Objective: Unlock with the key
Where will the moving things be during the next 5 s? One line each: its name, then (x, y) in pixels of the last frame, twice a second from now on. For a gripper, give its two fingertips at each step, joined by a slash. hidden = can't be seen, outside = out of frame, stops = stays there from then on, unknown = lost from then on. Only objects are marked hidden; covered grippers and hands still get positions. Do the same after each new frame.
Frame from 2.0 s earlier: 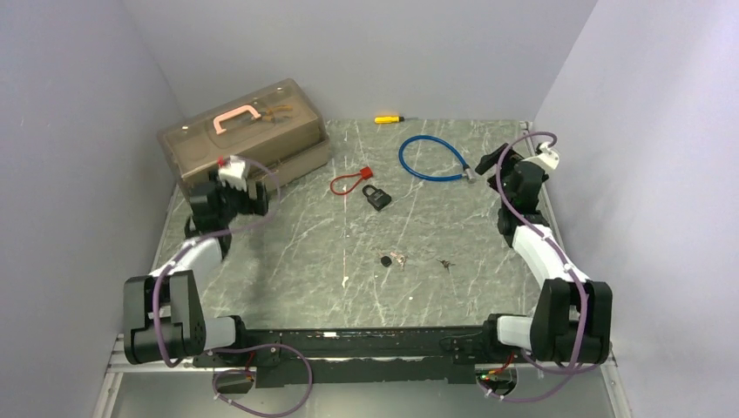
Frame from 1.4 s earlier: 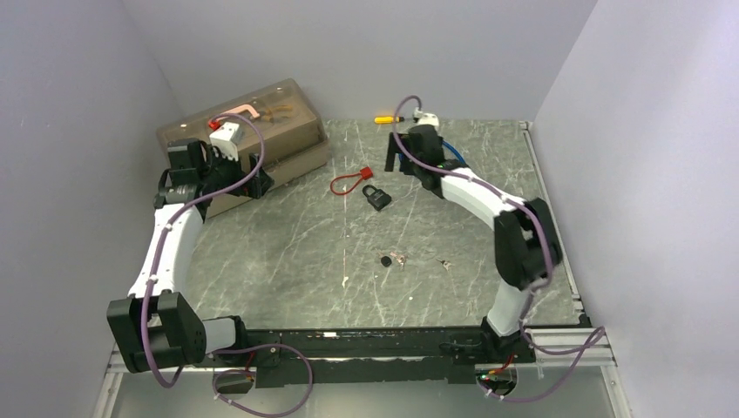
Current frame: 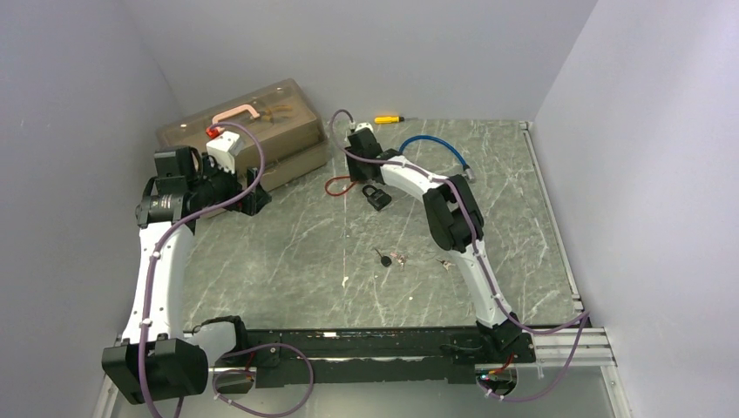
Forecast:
red cable lock: (345, 182) (331, 215) (323, 247) stops
blue cable lock: (435, 158) (435, 158) (435, 158) (435, 158) (434, 159) (409, 187) (396, 207) stops
black padlock: (376, 197) (376, 197) (376, 197) (376, 197) (376, 197) (363, 204) (346, 212) stops
robot's left gripper: (242, 187)/(270, 198) (240, 192)/(269, 204) (240, 197)/(269, 209) (242, 199)/(270, 211) (242, 200)/(270, 213) (242, 202)/(270, 215) (244, 205)/(271, 219) (249, 213)/(274, 230) (250, 216)/(275, 234) stops
robot's right gripper: (354, 177)/(367, 174) (345, 215)/(355, 211) (335, 232)/(356, 224) (406, 145)/(432, 151) (413, 168)/(433, 173) (391, 201)/(411, 204) (385, 220)/(410, 223) (415, 229)/(443, 236) (435, 261)/(459, 268) (442, 260)/(453, 263) (437, 258)/(437, 258)

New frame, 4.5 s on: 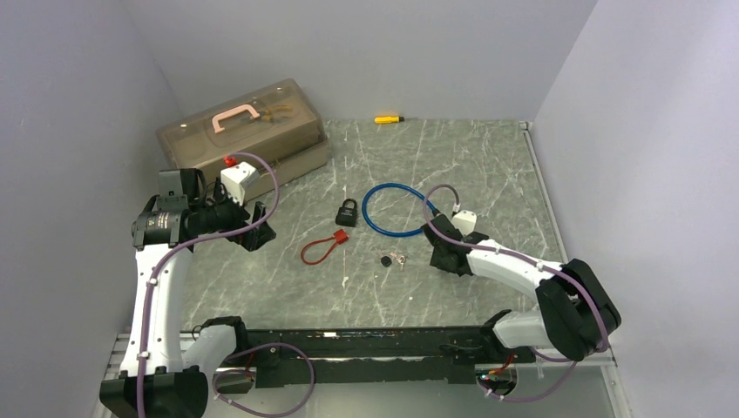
small silver keys: hidden hidden (397, 252) (352, 244) (331, 251) (323, 250) (320, 253) (321, 257) (325, 261) (335, 246) (350, 213)
robot's left gripper: (250, 217)/(275, 235) (253, 217)/(277, 235) (285, 222)/(303, 243) (325, 233)/(333, 261) (319, 237)/(320, 279) (327, 246)/(328, 259) (324, 258)/(324, 258) (316, 266)/(316, 266) (315, 250)/(315, 256) (300, 222)/(309, 254) (319, 242)/(320, 272)
robot's right gripper: (441, 260)/(453, 264) (438, 257)/(439, 258) (402, 246)/(402, 246) (355, 241)/(356, 240) (330, 247)/(331, 246) (324, 248)/(324, 248) (322, 248)/(323, 248) (325, 258)/(325, 257) (328, 258)/(329, 257) (340, 237)/(341, 237) (351, 208)/(351, 208)

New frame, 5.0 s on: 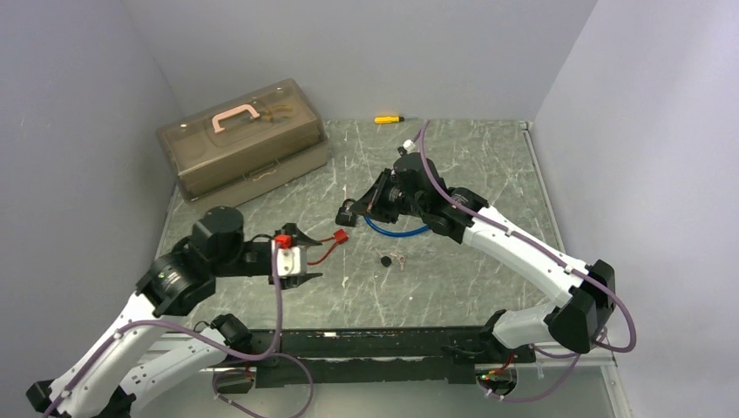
small silver keys: (351, 210) (339, 223) (332, 215) (328, 217) (324, 220) (323, 220) (321, 218) (321, 215) (321, 217) (324, 240) (333, 271)
robot's left gripper: (321, 245)/(322, 273) (328, 236)/(333, 253) (332, 234)/(337, 248) (333, 232)/(335, 238) (334, 237)/(334, 237) (313, 220)/(319, 237) (319, 218)/(324, 233) (322, 222)/(322, 222) (321, 223)/(321, 223) (325, 240)/(325, 240) (326, 271)/(326, 271)
robot's right gripper: (351, 209)/(352, 209) (344, 218)/(344, 219) (337, 212)/(337, 212) (333, 216)/(333, 216) (329, 219)/(329, 220) (330, 219)/(330, 219) (328, 216)/(328, 216) (327, 214)/(327, 214) (326, 215)/(326, 216) (328, 215)/(335, 223) (350, 217)/(357, 211)

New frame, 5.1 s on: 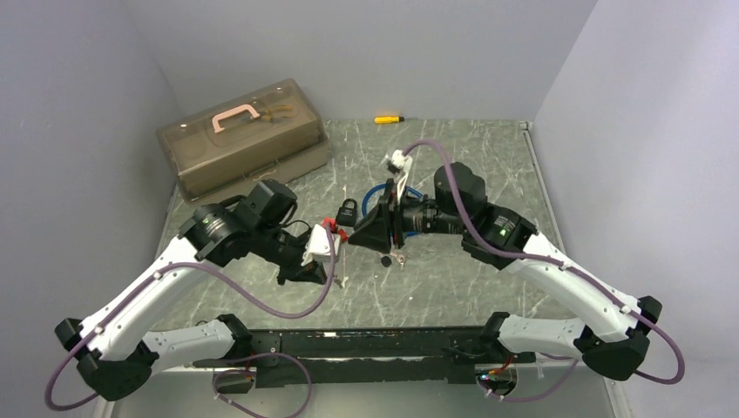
small silver keys: (337, 281) (323, 302) (320, 295) (316, 290) (313, 289) (312, 285) (309, 283) stops
robot's left gripper: (325, 283)/(325, 283) (315, 306)/(315, 306) (315, 300)/(315, 300) (308, 296)/(308, 296) (305, 293)/(305, 293) (303, 293)/(303, 293) (301, 292)/(301, 292) (299, 292)/(299, 292) (298, 292)/(298, 292) (297, 292)/(297, 292) (295, 282)/(292, 297)
robot's right gripper: (348, 238)/(354, 228) (347, 284)/(350, 267) (330, 297)/(333, 268) (316, 294)/(318, 279) (311, 291)/(312, 279) (327, 290)/(333, 264) (311, 285)/(313, 272) (302, 286)/(303, 280) (304, 288)/(306, 276) (304, 285)/(304, 285) (308, 283)/(308, 282)

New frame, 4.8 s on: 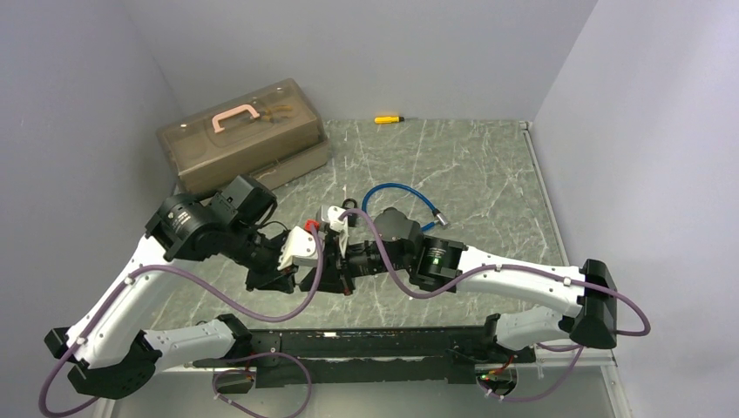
small silver keys: (298, 285) (316, 274) (322, 275) (311, 269) (311, 277) (307, 280) (298, 275) (296, 272) (298, 271) (301, 269) (303, 264)
robot's left gripper: (293, 288)/(293, 292) (292, 263)/(290, 296) (299, 243)/(299, 278) (299, 247)/(295, 296) (296, 261)/(294, 283) (301, 254)/(295, 297) (302, 259)/(294, 302) (301, 267)/(295, 299) (298, 268)/(296, 284) (299, 263)/(298, 274) (298, 263)/(298, 263)
robot's right gripper: (301, 285)/(301, 284) (320, 275)/(320, 274) (324, 271)/(325, 271) (313, 265)/(313, 265) (317, 280)/(317, 279) (312, 285)/(311, 284) (302, 278)/(301, 277) (299, 269)/(299, 269) (302, 271)/(302, 270) (302, 272)/(302, 271) (304, 276)/(303, 262)

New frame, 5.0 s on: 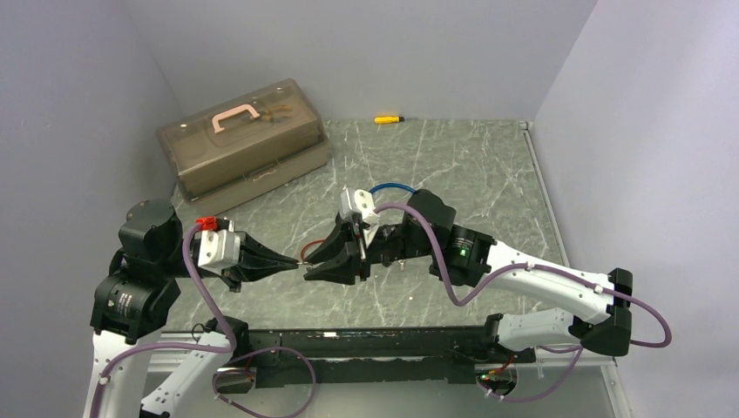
red cable lock: (324, 247) (324, 247) (324, 247) (324, 247) (324, 247) (324, 247) (324, 247) (324, 247) (324, 252) (322, 262) (321, 270)
small silver keys: (303, 264) (306, 258) (305, 260) (306, 261) (323, 263) (347, 266) (366, 266) (373, 258) (374, 252) stops
robot's left gripper: (298, 264)/(298, 264) (300, 257)/(300, 257) (299, 258)/(299, 258) (299, 258)/(299, 258) (299, 249)/(300, 263) (299, 221)/(309, 250) (318, 224)/(331, 244) (329, 223)/(342, 240) (341, 234)/(350, 247) (340, 249)/(348, 265) (341, 262)/(345, 271)
robot's right gripper: (304, 276)/(303, 263) (306, 264)/(307, 237) (304, 259)/(304, 254) (304, 256)/(304, 255) (305, 255)/(305, 255) (346, 261)/(346, 260) (372, 260)/(372, 260) (373, 249)/(373, 249) (371, 240)/(372, 240) stops

